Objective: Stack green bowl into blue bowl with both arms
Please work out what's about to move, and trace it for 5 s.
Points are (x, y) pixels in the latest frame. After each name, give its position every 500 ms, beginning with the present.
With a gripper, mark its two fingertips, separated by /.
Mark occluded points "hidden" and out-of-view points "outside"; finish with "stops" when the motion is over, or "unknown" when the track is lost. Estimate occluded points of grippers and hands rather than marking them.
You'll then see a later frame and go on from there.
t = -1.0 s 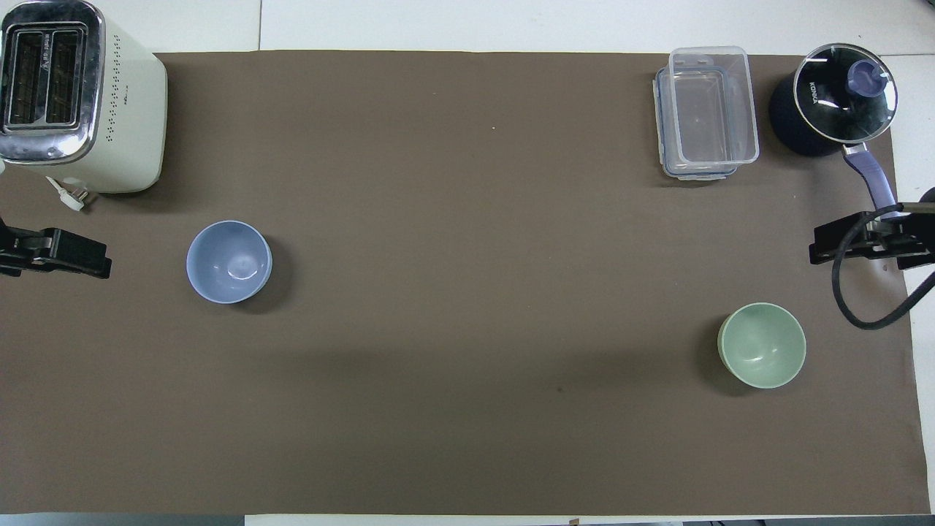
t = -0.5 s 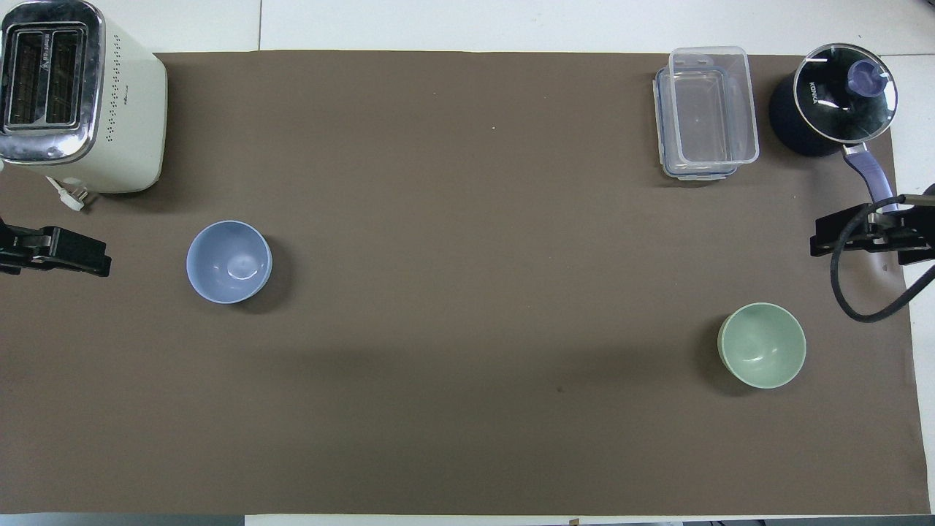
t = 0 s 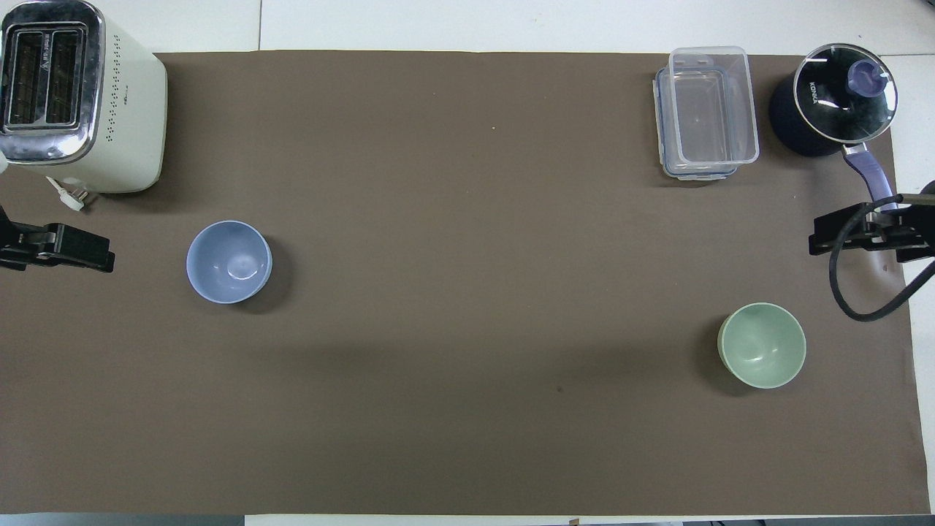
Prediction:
blue bowl: (229, 262) (229, 262) (229, 262) (230, 262) (234, 263) (246, 265) (318, 237) (473, 291) (480, 302) stops
green bowl: (763, 345) (763, 345) (763, 345) (763, 345) (763, 345) (763, 345) (763, 347) (764, 358) (730, 343) (643, 332) (560, 312)
robot's left gripper: (104, 260)/(20, 259) (152, 266)/(83, 268) (204, 268)/(149, 270) (211, 275)/(176, 276) (200, 274)/(190, 275) (204, 268)/(201, 268) (305, 241)/(302, 242) (435, 302)/(432, 303) (442, 309)/(439, 310) (449, 299)/(420, 306) (351, 237)/(296, 255)
robot's right gripper: (898, 251)/(815, 245) (898, 251)/(815, 245) (864, 274)/(790, 266) (834, 323)/(769, 313) (851, 343)/(793, 336) (834, 342)/(780, 345) (816, 350)/(790, 352) (800, 357)/(798, 357) (772, 336)/(769, 336) (664, 335)/(662, 335) (572, 305)/(569, 305)

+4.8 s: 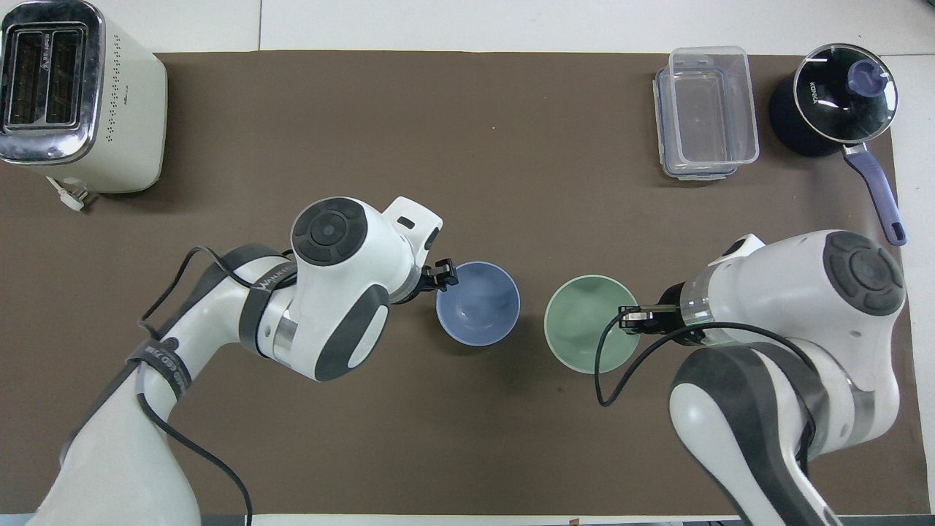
green bowl: (593, 324) (489, 284) (478, 295) (479, 303) stops
robot's left gripper: (403, 255)/(349, 272) (262, 228)/(203, 241) (170, 238)/(99, 237) (153, 249)/(78, 247) (150, 249)/(75, 247) stops
robot's right gripper: (597, 319)/(594, 319) (531, 293)/(529, 293) (521, 310)/(518, 309) (519, 315)/(517, 315) (520, 317)/(516, 316) (556, 318)/(511, 308) (695, 292)/(636, 285) (796, 268)/(730, 256) (854, 241)/(778, 227) (865, 241)/(786, 230) (871, 242)/(790, 231)

